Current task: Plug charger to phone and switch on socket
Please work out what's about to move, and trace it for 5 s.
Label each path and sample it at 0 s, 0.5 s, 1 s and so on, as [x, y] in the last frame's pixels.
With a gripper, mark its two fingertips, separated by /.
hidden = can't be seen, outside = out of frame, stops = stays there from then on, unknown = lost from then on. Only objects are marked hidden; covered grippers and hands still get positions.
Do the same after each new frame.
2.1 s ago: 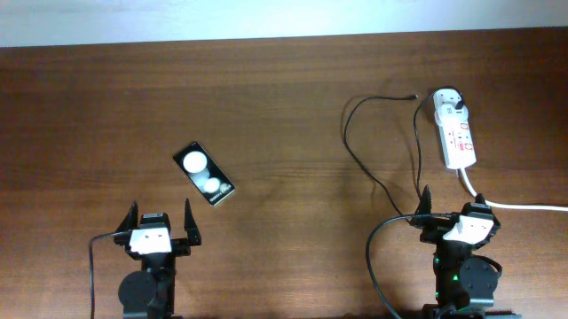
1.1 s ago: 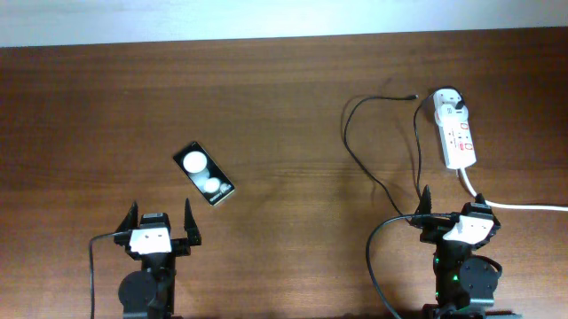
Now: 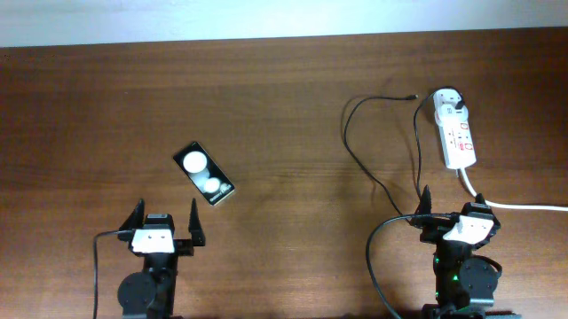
black smartphone: [204, 174] [204, 174] [204, 174] [204, 174] [204, 174] [204, 174] [204, 174] [201, 169] [197, 165] [198, 159] [204, 150]
robot's left gripper: [143, 201]/[192, 200] [126, 196]/[180, 195] [170, 187]/[213, 180] [153, 187]/[190, 157] [180, 183]/[213, 157] [187, 185]/[218, 162] [188, 187]/[219, 163] [191, 184]/[215, 166] [193, 185]/[216, 167] [173, 174]/[199, 151] [178, 169]/[204, 146]

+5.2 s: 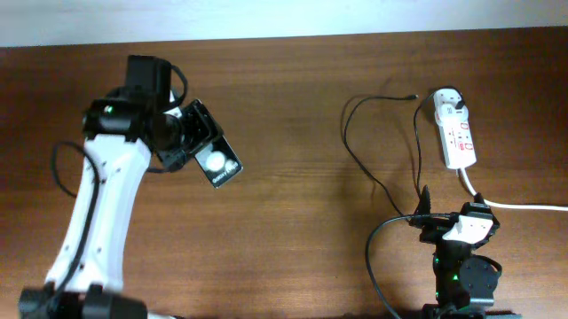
black smartphone: [206, 146] [235, 174] [253, 165] [256, 158] [257, 154] [258, 140] [269, 128] [285, 122] [300, 116] [284, 122] [260, 135]
robot's left gripper: [194, 155]/[220, 135] [225, 191]/[250, 169] [249, 171]/[266, 145] [250, 166]/[267, 140] [250, 165]/[267, 139] [252, 154]/[267, 128] [254, 143]/[267, 114] [254, 140]/[266, 111] [143, 187]/[178, 157] [204, 191]/[201, 157] [258, 150]/[251, 125]
robot's right gripper: [427, 188]/[476, 195] [427, 188]/[476, 195] [427, 188]/[476, 195] [386, 199]/[424, 188] [383, 201]/[402, 197] [309, 168]/[341, 159] [250, 153]/[276, 144] [264, 137]/[265, 136] [321, 108]/[321, 108] [311, 114]/[311, 114] [266, 133]/[266, 133]

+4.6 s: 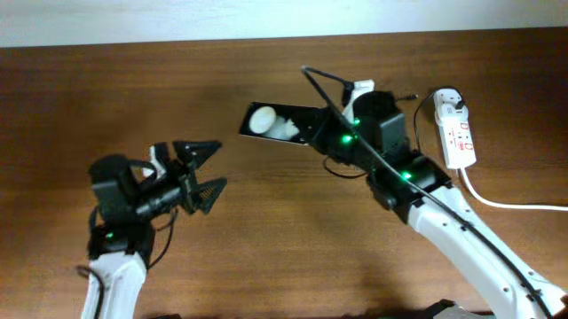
black smartphone: [280, 123] [256, 138] [254, 140] [256, 165] [258, 196] stops
black charger cable: [396, 174] [396, 174] [396, 174] [396, 174] [396, 174] [396, 174] [398, 174] [399, 175] [399, 175] [400, 179] [405, 185]
robot's left gripper: [224, 178]/[218, 143] [257, 146]/[251, 127] [254, 137]/[253, 133] [250, 156]/[250, 156] [261, 193]/[261, 193] stops
robot's right gripper: [295, 117]/[296, 118] [266, 135]/[266, 135] [268, 140]/[268, 140] [287, 159]/[296, 176] [347, 128]/[388, 150] [366, 83]/[391, 101] [362, 107]/[363, 107] [330, 137]/[352, 138] [339, 126]/[351, 129] [346, 136]/[346, 136] [349, 142]/[350, 142]

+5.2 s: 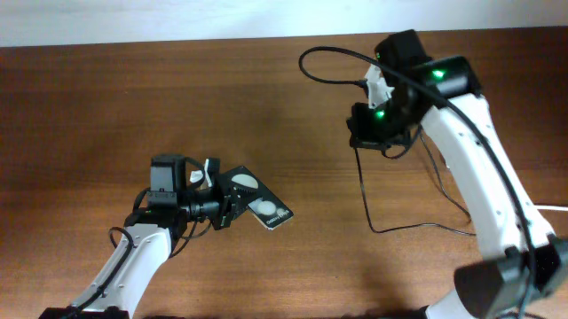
black smartphone: [257, 198] [256, 172] [234, 114] [234, 115] [234, 116] [234, 116] [234, 116] [235, 116] [237, 116] [237, 117] [233, 115]
black charger cable: [407, 187] [407, 195] [399, 200] [378, 202] [372, 200] stops
robot's left gripper: [260, 195]/[260, 195] [261, 192]/[261, 192] [237, 105]/[237, 104] [240, 112]/[240, 112] [240, 113]/[240, 112] [240, 114]/[240, 114] [240, 114]/[240, 114] [240, 114]/[240, 113] [245, 113]/[245, 113] [245, 117]/[245, 117] [239, 109]/[239, 109]
robot's right gripper: [352, 143]/[353, 143] [346, 174]/[346, 174] [333, 185]/[333, 185] [282, 181]/[282, 181] [270, 179]/[270, 179] [275, 180]/[275, 180] [274, 179]/[274, 179] [274, 179]/[274, 179] [274, 181]/[274, 180] [276, 183]/[277, 182] [268, 171]/[269, 171]

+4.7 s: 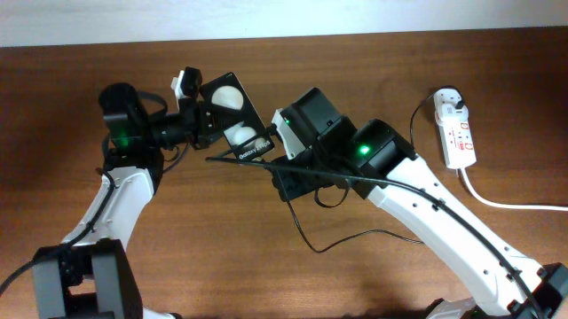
black smartphone: [237, 118] [229, 112] [235, 113] [237, 115] [241, 118] [254, 123] [283, 121] [288, 161] [296, 175] [285, 167] [295, 168]
black charger cable: [372, 202] [368, 197] [369, 198] [369, 199] [368, 201] [370, 203] [383, 200] [369, 220] [373, 228] stops
robot's left gripper: [244, 117]/[244, 116] [237, 109]/[237, 109] [241, 110]/[241, 110] [242, 113]/[242, 113] [248, 118]/[248, 118] [259, 128]/[260, 128] [288, 118]/[288, 118] [294, 164]/[295, 164] [301, 176]/[301, 176] [288, 165]/[291, 165] [282, 165]/[293, 166]
robot's right gripper: [276, 182]/[276, 182] [267, 169]/[267, 169] [266, 172]/[277, 167] [266, 169]/[269, 168] [266, 173]/[270, 171] [327, 170]/[347, 160] [328, 176]/[382, 153] [332, 173]/[388, 157] [327, 193]/[378, 176] [307, 204]/[351, 186] [307, 204]/[351, 186]

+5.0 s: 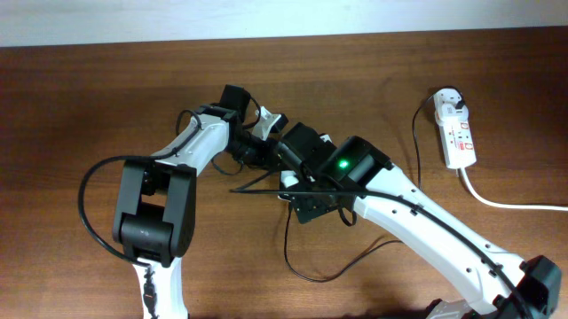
robot's left gripper: [282, 165]/[293, 166] [255, 158]/[282, 156] [134, 173]/[191, 185] [113, 240]/[175, 253] [89, 277]/[159, 283] [89, 277]/[159, 284] outside outside outside [90, 288]/[162, 289] [134, 203]/[187, 206]
robot's right gripper: [307, 204]/[351, 186] [306, 204]/[351, 186] [318, 178]/[318, 178] [334, 152]/[334, 152] [318, 150]/[318, 150] [310, 150]/[310, 150] [361, 147]/[361, 147] [431, 54]/[432, 54] [425, 74]/[429, 73] stops

